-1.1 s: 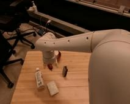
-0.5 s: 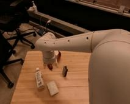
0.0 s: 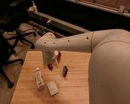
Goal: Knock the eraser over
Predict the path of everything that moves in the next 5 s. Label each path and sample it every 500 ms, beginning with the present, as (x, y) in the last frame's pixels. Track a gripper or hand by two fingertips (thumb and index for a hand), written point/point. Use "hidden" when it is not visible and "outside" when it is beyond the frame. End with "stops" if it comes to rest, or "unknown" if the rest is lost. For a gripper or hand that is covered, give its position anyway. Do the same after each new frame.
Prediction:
human hand: outside outside (1, 16)/(4, 17) (0, 16)/(2, 16) (1, 17)/(5, 17) (1, 16)/(5, 17) (1, 18)/(5, 19) (2, 16)/(7, 16) (1, 15)/(5, 15) (0, 14)/(3, 14) (1, 14)/(3, 14)
robot's right gripper: (45, 69)/(58, 67) (45, 69)/(58, 67) (45, 69)/(58, 67) (45, 69)/(58, 67) (45, 69)/(58, 67) (45, 69)/(58, 67) (45, 69)/(58, 67) (42, 67)/(55, 66) (38, 72)/(51, 72) (39, 74)/(52, 73) (46, 74)/(53, 74)

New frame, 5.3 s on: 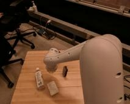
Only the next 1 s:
black eraser: (65, 71) (70, 72) (74, 72)
human hand: (1, 14)/(3, 14) (3, 16)/(7, 17) (4, 18)/(9, 19)
robot's right gripper: (50, 73)/(52, 73) (59, 73)/(60, 73) (72, 78)/(73, 78)

